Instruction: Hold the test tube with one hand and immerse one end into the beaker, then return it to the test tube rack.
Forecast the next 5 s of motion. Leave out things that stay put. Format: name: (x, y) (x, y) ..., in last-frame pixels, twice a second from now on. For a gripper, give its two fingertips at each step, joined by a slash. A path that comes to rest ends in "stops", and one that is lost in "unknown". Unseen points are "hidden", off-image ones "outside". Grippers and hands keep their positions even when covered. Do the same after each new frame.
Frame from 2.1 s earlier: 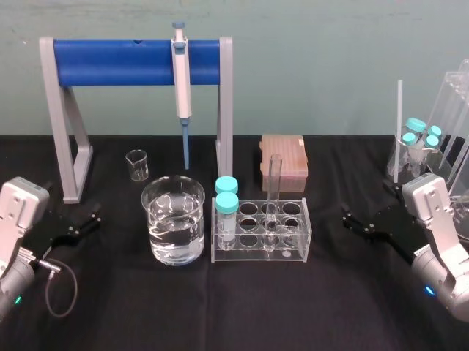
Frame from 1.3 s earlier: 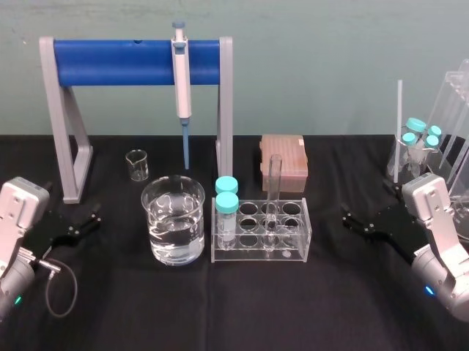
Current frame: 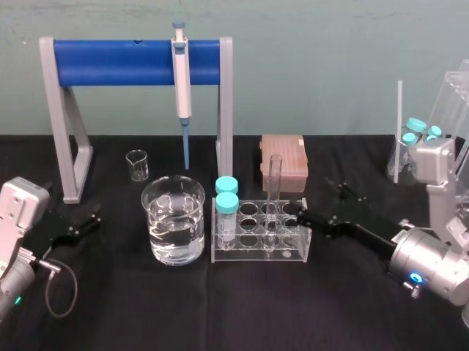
glass test tube: (273, 205) (273, 205) (273, 205) (273, 205) (273, 205) (273, 205) (273, 201) (277, 178) (288, 137) (289, 141) (290, 144)
robot's right gripper: (288, 201)/(318, 183) (267, 195)/(296, 174) (251, 191)/(279, 171) (249, 192)/(277, 171) (253, 188)/(273, 173) (261, 183)/(268, 178) (261, 181)/(268, 176) (263, 158)/(270, 153) (278, 114)/(285, 108) (280, 114)/(288, 109) (280, 121)/(287, 115)

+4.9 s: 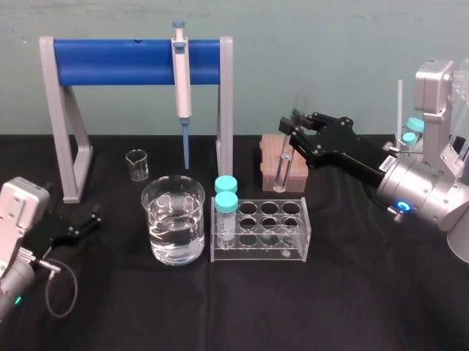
glass test tube: (290, 144) (290, 146) (290, 147) (289, 148) (288, 148) (288, 148) (289, 148) (289, 147) (280, 138) (245, 126) (192, 128)
robot's right gripper: (280, 120)/(287, 114) (280, 121)/(287, 116) (279, 124)/(286, 118) (279, 123)/(286, 117) (278, 123)/(285, 118) (278, 123)/(285, 117) (278, 122)/(285, 117) (279, 124)/(286, 118) (276, 118)/(283, 113) (229, 87)/(236, 80) (179, 108)/(184, 101)

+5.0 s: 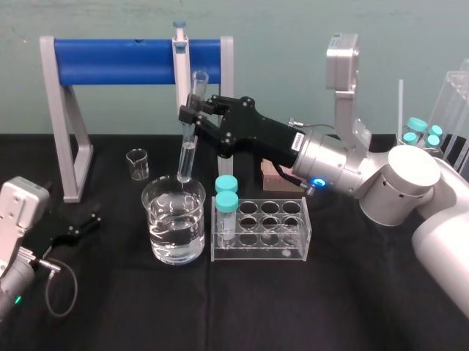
glass test tube: (192, 128) (183, 159) (182, 179) (177, 181) stops
robot's right gripper: (179, 108)/(184, 101) (170, 138)/(175, 130) (168, 156)/(173, 149) (163, 158)/(168, 152) stops

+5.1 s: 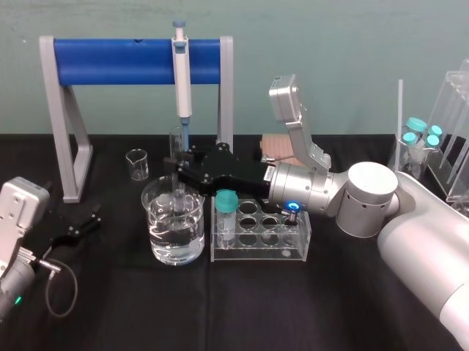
glass test tube: (178, 183) (178, 183) (178, 184) (178, 184) (178, 184) (178, 183) (177, 168) (196, 113) (265, 114) (280, 149) (280, 167)
robot's right gripper: (163, 161)/(168, 154) (163, 161)/(168, 154) (163, 162)/(167, 155) (163, 163)/(167, 156) (162, 162)/(167, 155) (163, 161)/(167, 155) (161, 146)/(166, 138) (180, 95)/(186, 87) (254, 89)/(261, 83) (270, 123)/(277, 117) (273, 149)/(280, 144)

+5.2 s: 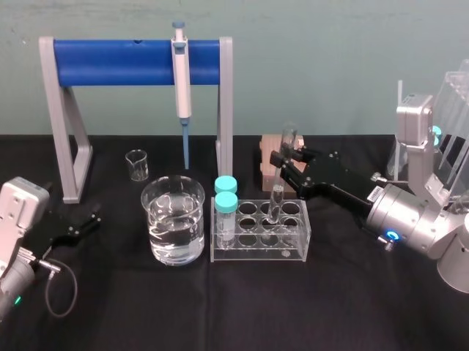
glass test tube: (281, 174) (278, 178) (276, 184) (274, 190) (272, 195) (271, 200) (270, 202) (269, 204) (268, 207) stops
robot's right gripper: (271, 153)/(278, 147) (267, 156)/(274, 151) (265, 162)/(272, 156) (262, 169)/(269, 164) (260, 175)/(266, 169) (259, 180)/(266, 174) (258, 182)/(264, 177) (256, 185)/(262, 179) (253, 186)/(264, 176) (246, 191)/(270, 170) (280, 133)/(312, 111)

